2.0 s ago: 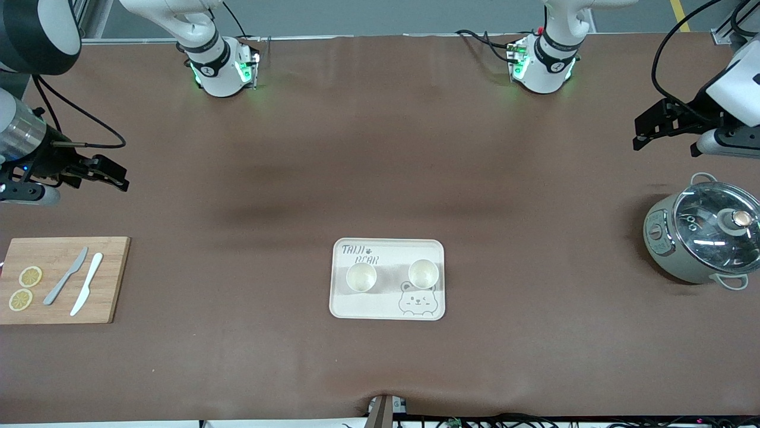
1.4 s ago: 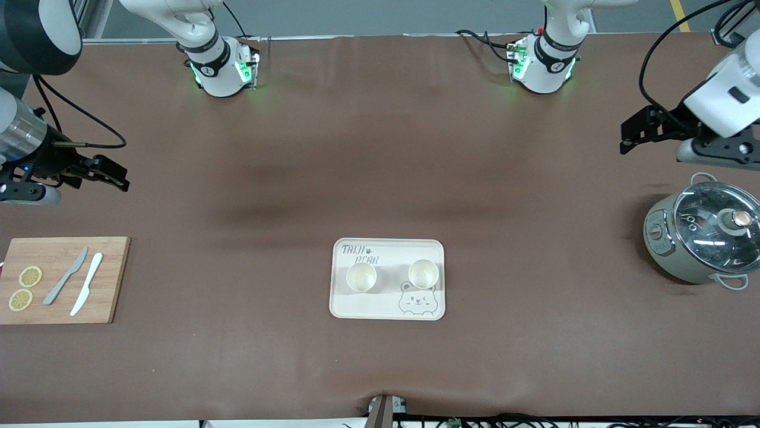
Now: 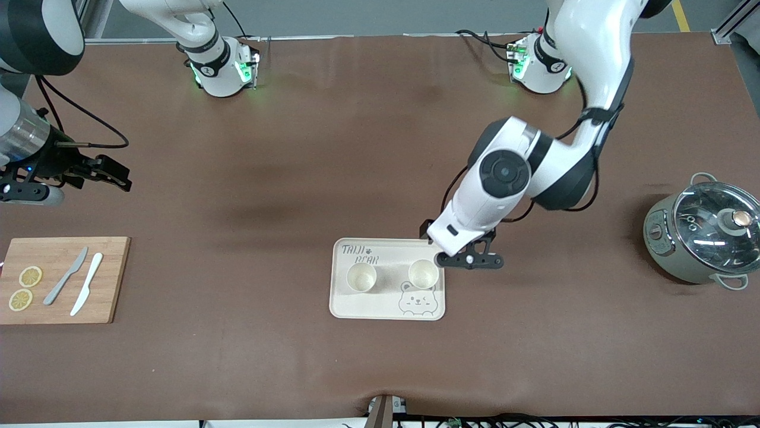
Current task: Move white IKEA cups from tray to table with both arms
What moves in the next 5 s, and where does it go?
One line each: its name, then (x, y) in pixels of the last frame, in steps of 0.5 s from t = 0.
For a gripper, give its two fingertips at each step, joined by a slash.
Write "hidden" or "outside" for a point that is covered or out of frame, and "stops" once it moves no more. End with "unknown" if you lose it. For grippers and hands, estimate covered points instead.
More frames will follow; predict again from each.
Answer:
white cup: (424, 275) (424, 275) (424, 275) (424, 275) (424, 275) (424, 275) (424, 275) (430, 272) (455, 259) (501, 232) (531, 210)
robot's left gripper: (431, 240)/(469, 242) (433, 265)/(467, 267) (442, 283)/(476, 284) (433, 280)/(467, 282) (428, 277)/(461, 279) (423, 277)/(456, 277) (429, 277)/(440, 276) (436, 278)/(437, 278) (457, 267)/(458, 266) (521, 233)/(522, 233) (542, 213)/(543, 213)
robot's right gripper: (85, 185)/(129, 187) (85, 186)/(129, 188) (100, 201)/(143, 202) (160, 211)/(200, 215) (236, 231)/(275, 240) (274, 249)/(310, 259) (308, 265)/(341, 276) (310, 274)/(342, 283) (319, 275)/(351, 284) (329, 272)/(360, 281) (332, 269)/(364, 277)

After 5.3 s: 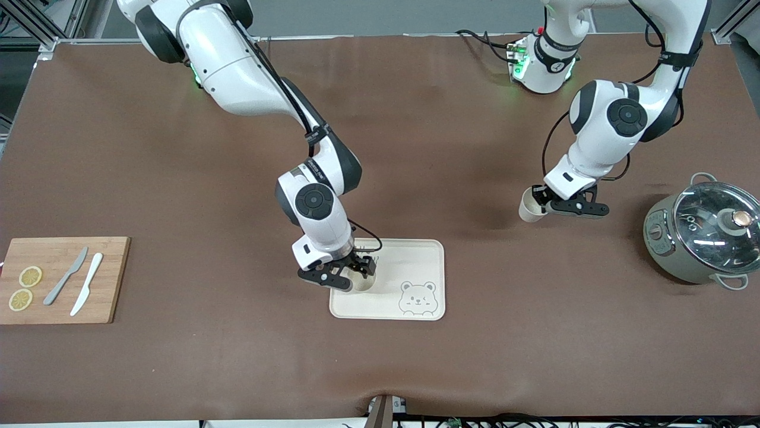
white cup: (361, 278) (361, 278) (361, 278) (359, 275) (357, 274) (356, 273) (348, 270) (306, 260) (245, 247) (196, 239) (189, 249)
robot's left gripper: (544, 211)/(545, 211) (544, 208)/(545, 208) (547, 215)/(548, 216) (545, 220)/(546, 220) (538, 220)/(554, 224) (542, 206)/(574, 213) (569, 195)/(606, 200) (600, 194)/(640, 199) (615, 180)/(659, 185) (625, 148)/(674, 156) (607, 139)/(658, 146)
robot's right gripper: (335, 267)/(366, 274) (334, 265)/(364, 272) (334, 265)/(364, 273) (341, 271)/(354, 274) (347, 273)/(348, 273) (347, 273)/(348, 273) (345, 271)/(346, 272) (299, 264)/(301, 264) (242, 246)/(244, 246) (177, 243)/(179, 243) (151, 254)/(153, 254)

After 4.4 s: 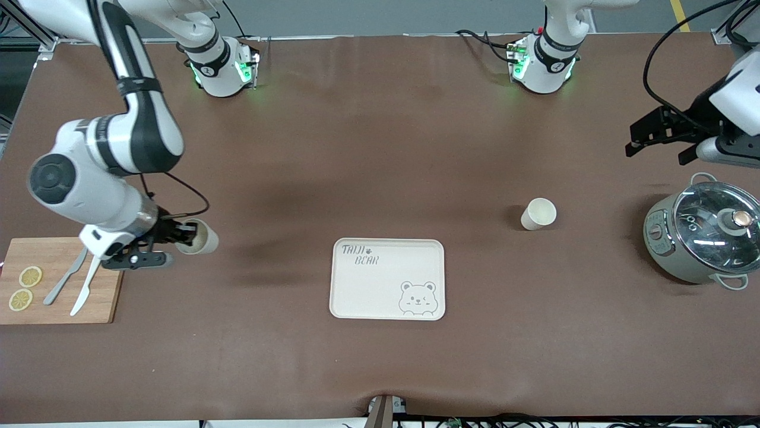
white cup: (197, 238) (190, 248) (183, 258) (182, 265) (186, 269) stops
robot's left gripper: (628, 153)/(677, 160) (607, 139)/(657, 146) (604, 136)/(659, 142) (606, 135)/(661, 140) (602, 135)/(655, 141) (602, 135)/(655, 142) stops
robot's right gripper: (188, 242)/(190, 242) (148, 251)/(149, 251) (168, 265)/(170, 265) (173, 271)/(175, 271) (178, 275)/(179, 275) (179, 277)/(185, 276) (165, 279)/(193, 274) (144, 278)/(178, 271) (109, 252)/(147, 244) (45, 178)/(92, 168) (2, 165)/(57, 158)

